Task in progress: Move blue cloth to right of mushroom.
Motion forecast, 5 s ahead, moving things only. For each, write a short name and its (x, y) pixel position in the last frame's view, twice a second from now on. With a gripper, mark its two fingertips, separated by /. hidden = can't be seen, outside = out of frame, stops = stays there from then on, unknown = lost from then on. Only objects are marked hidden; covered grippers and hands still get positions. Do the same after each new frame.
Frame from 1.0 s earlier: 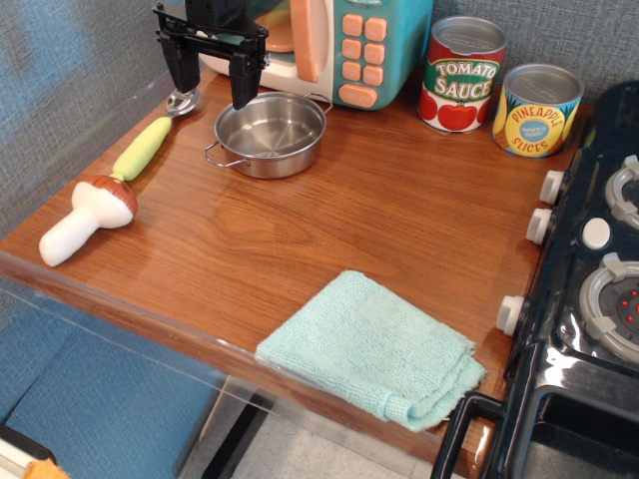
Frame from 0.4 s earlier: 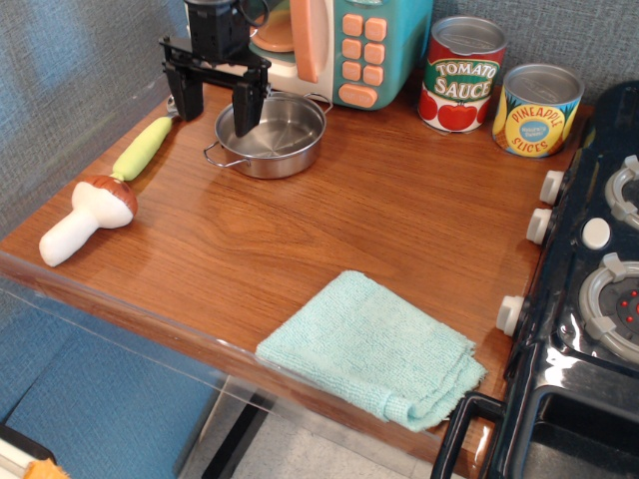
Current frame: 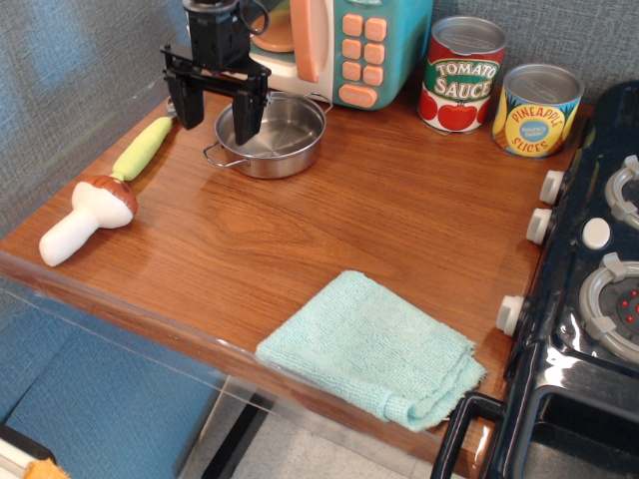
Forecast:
light blue folded cloth: (371, 351) (371, 351) (371, 351) (371, 351) (371, 351) (371, 351) (371, 351) (348, 331) (310, 296) (258, 254) (223, 239)
black robot gripper: (191, 128)/(243, 144) (238, 126)/(293, 149) (318, 125)/(377, 157) (341, 218)/(400, 263) (353, 297)/(410, 354) (351, 315)/(405, 370) (348, 326)/(400, 379) (325, 305)/(376, 354) (289, 268)/(337, 311) (239, 228)/(287, 265) (203, 209)/(252, 244)

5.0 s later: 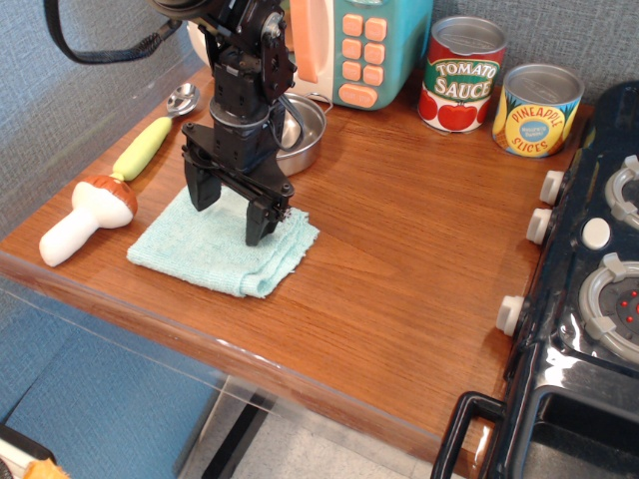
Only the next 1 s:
black robot gripper: (203, 209)/(252, 244) (223, 189)/(273, 223) (229, 149)/(282, 183)

